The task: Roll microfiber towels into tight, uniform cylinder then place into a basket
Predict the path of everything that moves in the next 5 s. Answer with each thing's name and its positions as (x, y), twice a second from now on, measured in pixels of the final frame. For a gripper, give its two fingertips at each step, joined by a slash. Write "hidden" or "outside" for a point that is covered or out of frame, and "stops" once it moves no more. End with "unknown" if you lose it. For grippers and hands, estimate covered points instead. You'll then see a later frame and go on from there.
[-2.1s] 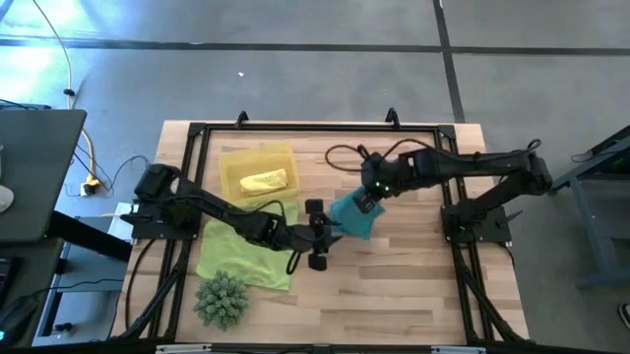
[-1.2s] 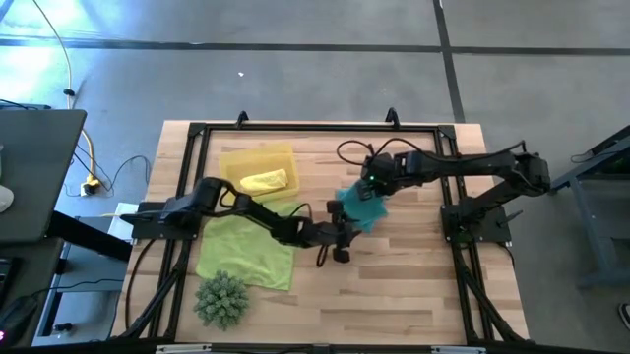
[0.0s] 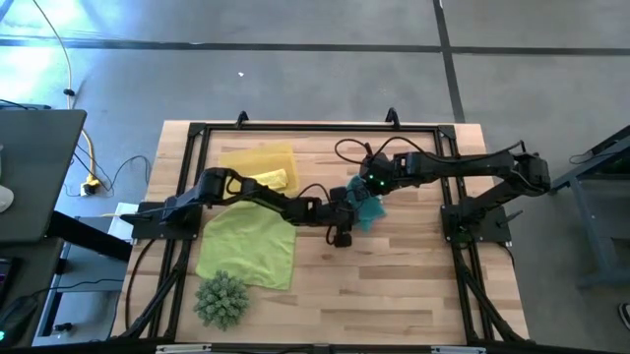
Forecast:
teal microfiber towel: (363, 204) (359, 215) (349, 221) (345, 215) (340, 216) (336, 217) (336, 217) (335, 219) (339, 225) (351, 183) (353, 177)
robot's left gripper: (357, 213)/(358, 219) (340, 230)/(340, 230) (325, 225)/(325, 228) (319, 201)/(318, 209) (319, 236)/(317, 244) (330, 240)/(327, 247) (327, 236)/(326, 241) (325, 249)/(325, 249) (327, 238)/(327, 238) (314, 167)/(314, 167) (316, 172)/(316, 173)
robot's right gripper: (368, 188)/(368, 188) (383, 191)/(383, 191) (377, 214)/(377, 214) (375, 216)/(375, 216) (375, 214)/(375, 214) (374, 214)/(374, 214) (374, 214)/(374, 214) (374, 214)/(374, 214) (370, 200)/(370, 200) (380, 151)/(380, 151) (376, 155)/(376, 155)

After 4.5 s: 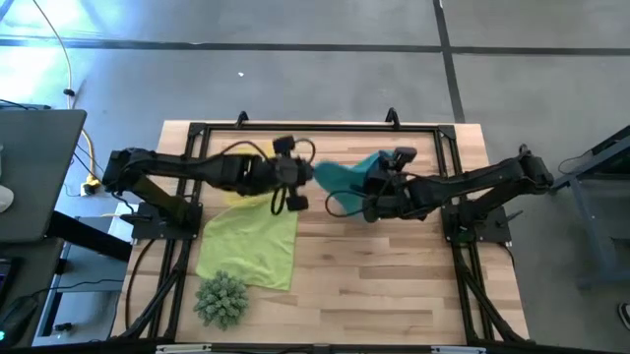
teal microfiber towel: (351, 183) (353, 177) (353, 179) (350, 190) (347, 214) (345, 229) (345, 226) (345, 223) stops
robot's left gripper: (314, 167)/(314, 167) (316, 172)/(316, 173) (320, 134)/(320, 134) (326, 211)/(326, 211) (322, 257)/(322, 257) (316, 263)/(316, 263) (311, 234)/(311, 234) (310, 223)/(310, 223) (310, 214)/(310, 214) (309, 204)/(309, 205) (308, 202)/(308, 202)
robot's right gripper: (380, 151)/(380, 151) (376, 155)/(376, 155) (392, 126)/(392, 126) (391, 187)/(391, 187) (383, 239)/(383, 239) (382, 255)/(382, 255) (374, 224)/(374, 224) (370, 216)/(370, 216) (365, 202)/(365, 202) (366, 195)/(366, 195) (363, 196)/(363, 192)

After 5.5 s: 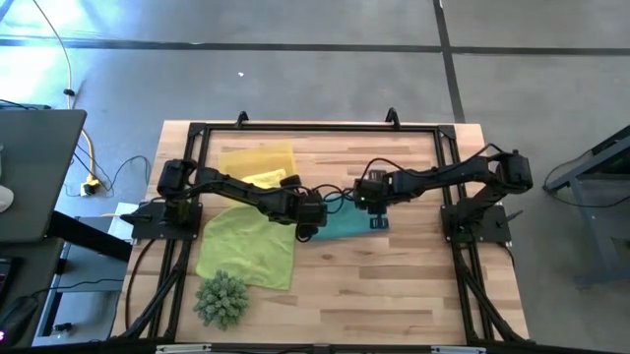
robot's left gripper: (306, 200)/(306, 200) (306, 200)/(306, 202) (305, 196)/(307, 202) (315, 220)/(316, 226) (310, 232)/(312, 238) (327, 240)/(327, 246) (311, 222)/(314, 228) (330, 247)/(332, 253) (338, 239)/(339, 245) (331, 239)/(331, 245) (327, 254)/(328, 261)
robot's right gripper: (368, 205)/(368, 199) (374, 212)/(375, 207) (376, 220)/(379, 216) (377, 219)/(381, 215) (376, 221)/(380, 217) (373, 225)/(377, 221) (372, 223)/(376, 219) (371, 201)/(374, 196) (372, 214)/(374, 211) (364, 236)/(366, 232) (368, 225)/(370, 221)

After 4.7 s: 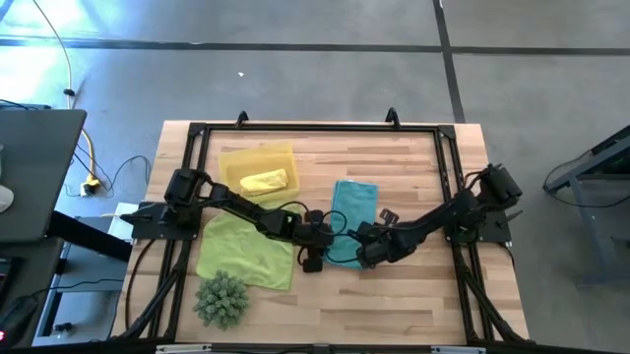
teal microfiber towel: (351, 224) (348, 219) (352, 221) (352, 222) (352, 223) (351, 224) (351, 227) (350, 232) (348, 235) stops
robot's left gripper: (329, 244)/(329, 250) (327, 256)/(328, 263) (343, 257)/(342, 263) (350, 260)/(346, 267) (348, 260)/(347, 265) (343, 268)/(343, 269) (341, 273)/(341, 273) (339, 277)/(339, 277) (338, 283)/(338, 284) stops
robot's right gripper: (365, 236)/(367, 232) (370, 226)/(371, 222) (379, 254)/(379, 248) (385, 267)/(383, 256) (383, 263)/(381, 252) (380, 272)/(377, 261) (383, 273)/(378, 263) (382, 270)/(379, 265) (379, 270)/(379, 270) (381, 275)/(378, 268) (375, 275)/(370, 270)

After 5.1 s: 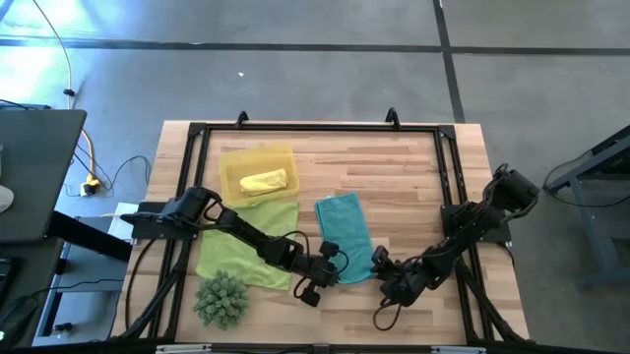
robot's left gripper: (336, 282)/(336, 282) (335, 280)/(335, 281) (336, 286)/(336, 286) (335, 292)/(335, 292) (329, 277)/(329, 277) (326, 269)/(327, 270) (327, 264)/(327, 264) (326, 265)/(326, 266) (325, 269)/(326, 269) stops
robot's right gripper: (374, 275)/(370, 270) (374, 276)/(374, 276) (373, 278)/(373, 278) (367, 283)/(367, 283) (363, 270)/(363, 270) (363, 268)/(362, 264) (365, 281)/(362, 273) (359, 273)/(357, 268) stops

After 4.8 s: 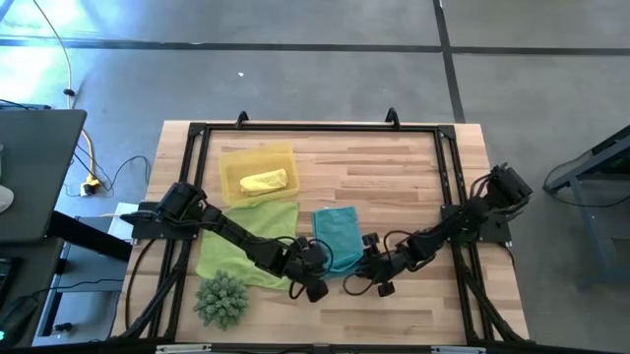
teal microfiber towel: (339, 242) (339, 242) (339, 242) (339, 241) (339, 241) (339, 241) (339, 242) (337, 250) (339, 258) (335, 249) (335, 259)
robot's left gripper: (325, 271)/(326, 271) (319, 257)/(322, 265) (334, 277)/(335, 286) (335, 257)/(337, 265) (331, 263)/(333, 271) (328, 268)/(328, 277) (323, 268)/(324, 275) (325, 284)/(325, 285) (329, 290)/(330, 291) (324, 279)/(324, 279) (329, 294)/(329, 294)
robot's right gripper: (360, 274)/(357, 263) (361, 275)/(358, 265) (361, 276)/(358, 265) (360, 276)/(357, 265) (360, 276)/(357, 265) (359, 275)/(357, 264) (359, 275)/(357, 264) (360, 273)/(360, 272) (364, 285)/(364, 285) (359, 274)/(359, 274) (362, 283)/(362, 282)

